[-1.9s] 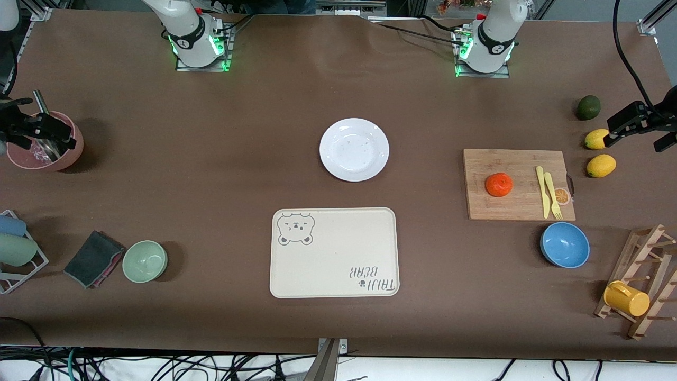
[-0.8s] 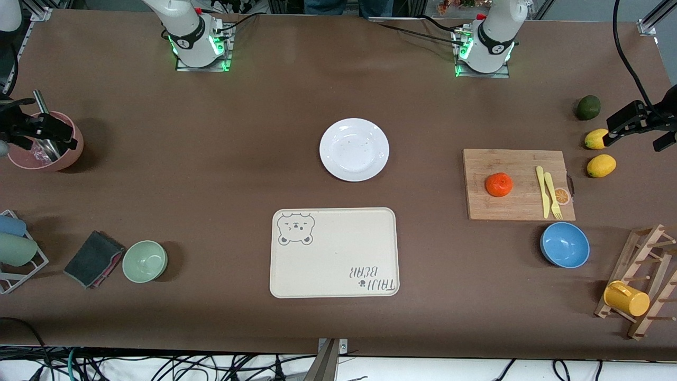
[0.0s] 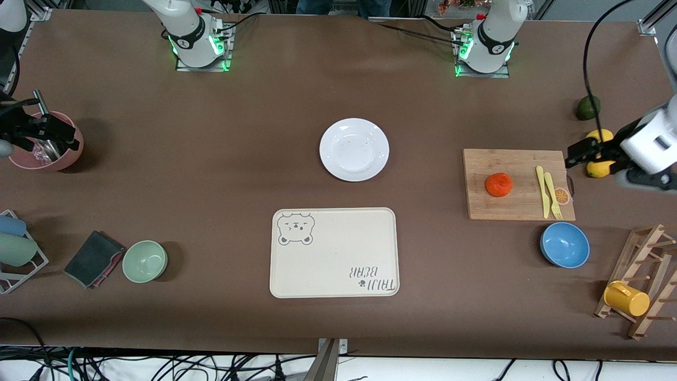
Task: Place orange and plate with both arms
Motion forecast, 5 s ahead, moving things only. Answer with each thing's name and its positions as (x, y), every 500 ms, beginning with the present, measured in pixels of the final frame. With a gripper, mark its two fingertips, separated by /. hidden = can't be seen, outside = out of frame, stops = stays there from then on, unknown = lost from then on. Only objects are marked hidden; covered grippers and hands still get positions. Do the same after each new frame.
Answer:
orange: (499, 184) (499, 184) (499, 184) (499, 184) (499, 184) (499, 184) (456, 175) (411, 165) (366, 155) (357, 150) (350, 147)
robot's left gripper: (569, 163)/(610, 168) (537, 182)/(572, 187) (506, 190)/(536, 194) (495, 185)/(523, 187) (482, 188)/(508, 188) (484, 188)/(505, 188) (465, 184)/(487, 182) (400, 166)/(421, 159) (359, 160)/(377, 150) (343, 157)/(360, 146) (344, 160)/(365, 145)

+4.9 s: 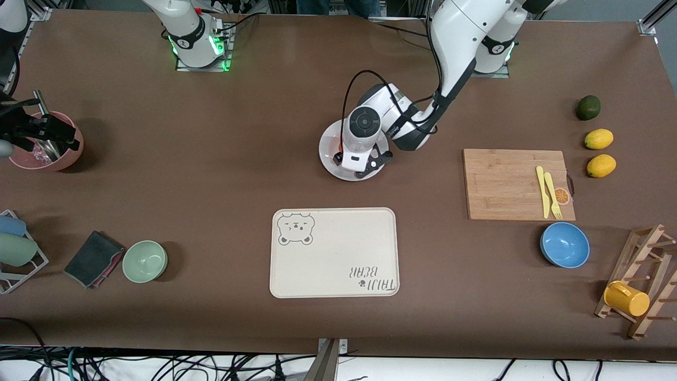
orange: (350, 147) (350, 147) (350, 147) (350, 147) (350, 147) (350, 147) (350, 147) (350, 147) (352, 146) (351, 151) (341, 169)
white plate: (354, 149) (354, 149) (354, 149) (354, 149) (354, 149) (354, 149) (354, 149) (354, 149) (355, 149) (354, 153) (344, 171)
robot's left gripper: (341, 158)/(363, 144) (368, 181)/(390, 162) (427, 211)/(451, 193) (487, 214)/(516, 203) (538, 200)/(570, 197) (579, 167)/(621, 172) (588, 132)/(635, 140) (579, 137)/(623, 145) stops
robot's right gripper: (35, 147)/(75, 147) (35, 147)/(76, 147) (35, 148)/(76, 147) (91, 152)/(125, 148) (197, 163)/(219, 158) (271, 175)/(288, 169) (303, 178)/(316, 169) (317, 164)/(330, 153) (327, 154)/(331, 152) (331, 151)/(331, 151) (319, 170)/(320, 170)

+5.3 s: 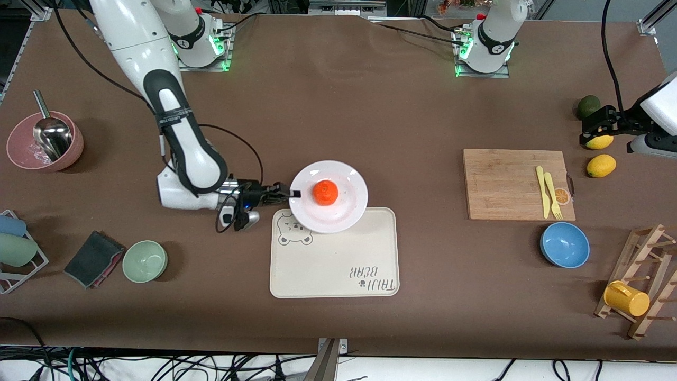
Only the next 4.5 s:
orange: (325, 193) (330, 232) (335, 240) stops
white plate: (328, 196) (332, 236) (338, 244) stops
robot's right gripper: (299, 195)/(300, 195) (304, 230)/(304, 230) (310, 239)/(312, 238) (288, 245)/(306, 234) (223, 234)/(249, 217) (129, 174)/(169, 163) (84, 162)/(126, 156) (60, 158)/(100, 156) (47, 153)/(87, 152) (50, 152)/(91, 150)

